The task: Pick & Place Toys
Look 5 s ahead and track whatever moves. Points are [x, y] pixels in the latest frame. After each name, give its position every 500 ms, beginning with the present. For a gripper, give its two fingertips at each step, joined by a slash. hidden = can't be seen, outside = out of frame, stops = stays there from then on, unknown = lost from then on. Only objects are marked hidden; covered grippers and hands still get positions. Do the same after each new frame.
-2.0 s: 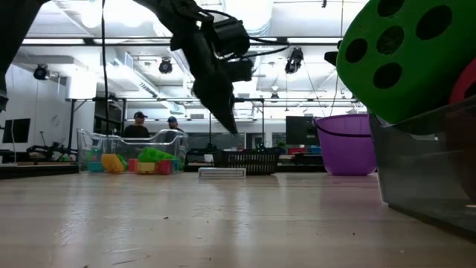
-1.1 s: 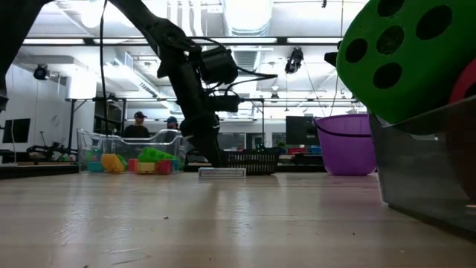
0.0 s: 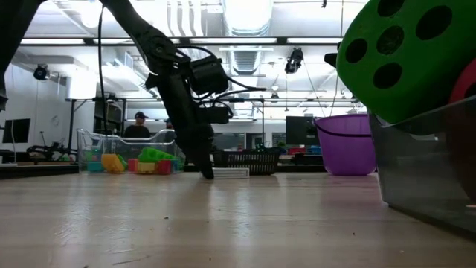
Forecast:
flat white box: [225, 173] [226, 173] [228, 173] [230, 173] [233, 166] [235, 154] [238, 142] [241, 149] [243, 161] stops
robot's left gripper: [206, 178]/[208, 183] [204, 181]/[207, 186] [205, 181]/[208, 186] [207, 180]/[210, 185] [222, 167]/[226, 171] [238, 145]/[245, 147] [226, 135]/[234, 137] [229, 146]/[237, 147] [227, 145]/[236, 146] [224, 96]/[232, 85] [163, 16]/outside
robot's right gripper: [337, 55]/[325, 66] [335, 57]/[324, 68] [333, 59]/[324, 70] [333, 64]/[324, 74] [333, 64]/[324, 75] [333, 64]/[324, 75] [333, 65]/[323, 75] [332, 64]/[323, 74] [332, 65]/[323, 75] [335, 56]/[324, 66] [342, 33]/[330, 46]

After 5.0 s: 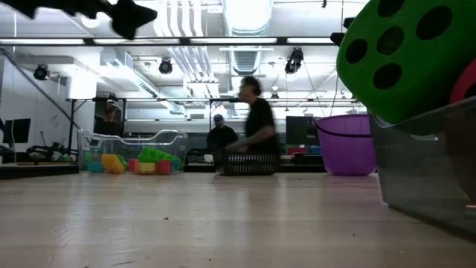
robot's left gripper: [163, 16]/outside [101, 20]/outside [72, 10]/outside [87, 43]/[10, 7] [92, 44]/[20, 12] [91, 47]/[20, 16] stops
robot's right gripper: [342, 33]/[330, 46] [366, 10]/[349, 28] [403, 11]/[379, 30] [401, 52]/[379, 65] [393, 68]/[375, 77] [391, 88]/[372, 94] [390, 99]/[372, 103] [391, 103]/[372, 107] stops

